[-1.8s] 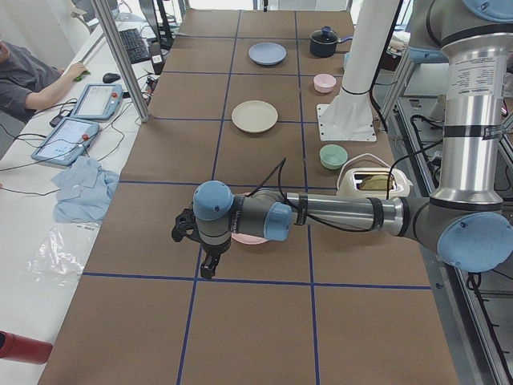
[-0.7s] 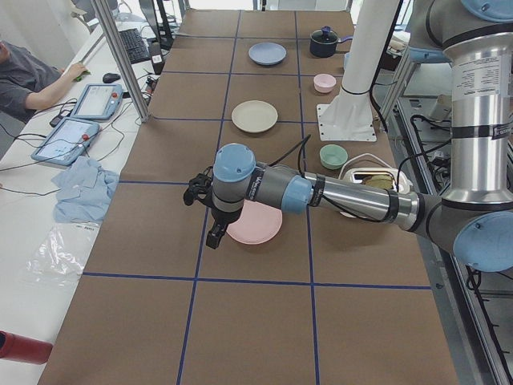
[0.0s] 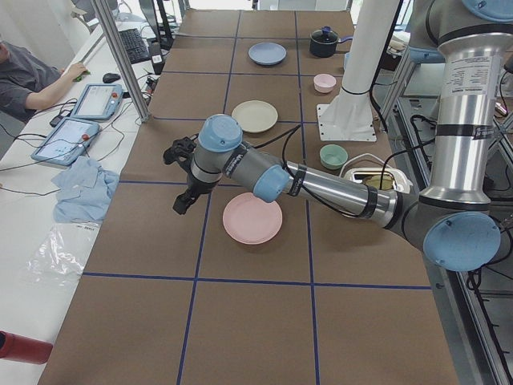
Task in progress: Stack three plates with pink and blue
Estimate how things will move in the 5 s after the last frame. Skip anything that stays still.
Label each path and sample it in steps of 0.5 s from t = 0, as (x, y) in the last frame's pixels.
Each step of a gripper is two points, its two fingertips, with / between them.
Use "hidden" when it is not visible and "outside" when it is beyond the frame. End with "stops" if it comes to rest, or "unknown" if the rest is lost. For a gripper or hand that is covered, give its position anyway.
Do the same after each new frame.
pink plate: (252, 218) (252, 218) (252, 217) (252, 216) (252, 214) (252, 203) (250, 180) (245, 149) (245, 123) (250, 114) (254, 115)
robot's left gripper: (179, 210)/(201, 192) (187, 217)/(207, 199) (217, 235)/(231, 216) (234, 247)/(243, 227) (241, 244)/(246, 232) (243, 232)/(244, 231) (243, 209)/(243, 208) (235, 164)/(235, 163) (241, 136)/(241, 135) (254, 125)/(254, 124) (255, 127)/(255, 126)

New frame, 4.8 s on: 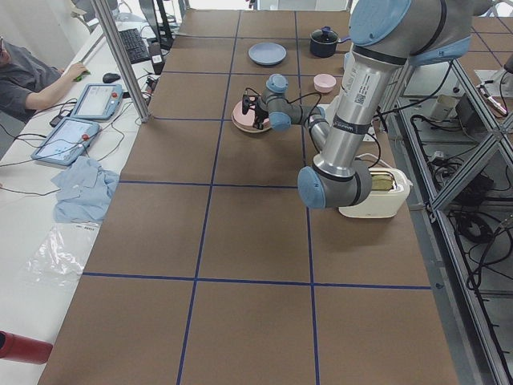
blue plate: (267, 54) (267, 54) (267, 54) (267, 54) (267, 54) (267, 54) (268, 54) (266, 56) (255, 62) (244, 68) (240, 78)
robot's left gripper: (254, 127)/(254, 126) (254, 129)/(255, 123) (248, 124)/(253, 108) (233, 132)/(244, 118) stops
robot's right gripper: (250, 10)/(247, 4) (250, 10)/(247, 4) (250, 16)/(248, 10) (257, 27)/(257, 21) (264, 36)/(264, 31) (268, 46)/(267, 40) (269, 48)/(269, 44) (267, 48)/(267, 48) (258, 50)/(258, 50) (242, 60)/(242, 60) (245, 82)/(246, 82)

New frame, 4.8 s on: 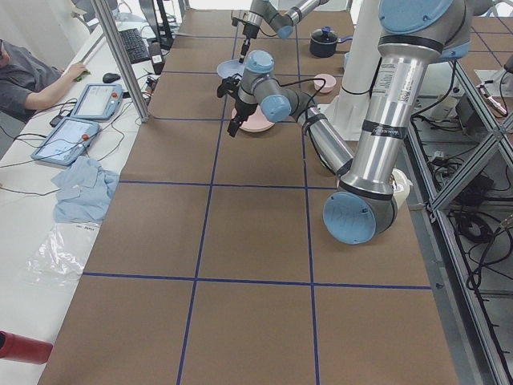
blue plate: (237, 71) (244, 89) (251, 107) (253, 112) stops
robot's left gripper: (232, 135)/(244, 121) (232, 136)/(244, 121) (232, 135)/(244, 121) (232, 135)/(244, 121) (232, 136)/(244, 121) (231, 136)/(243, 122) (217, 147)/(233, 135) (193, 185)/(214, 173) (192, 235)/(211, 215) (198, 272)/(214, 247) (211, 286)/(223, 258)
robot's right gripper: (242, 74)/(242, 74) (252, 92)/(252, 92) (255, 95)/(255, 95) (256, 95)/(256, 95) (256, 98)/(257, 93) (246, 82)/(248, 73) (233, 48)/(233, 40) (237, 21)/(234, 13) (251, 9)/(248, 3) (257, 8)/(256, 1) (257, 7)/(256, 1)

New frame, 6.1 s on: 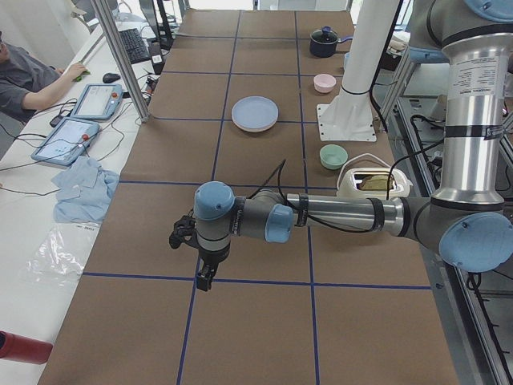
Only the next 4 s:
robot's left gripper: (208, 286)/(221, 259) (211, 288)/(223, 261) (212, 288)/(225, 261) (213, 288)/(225, 261) (213, 288)/(225, 261) (213, 288)/(225, 261) (213, 289)/(225, 261) (214, 290)/(226, 263) (219, 294)/(231, 266)

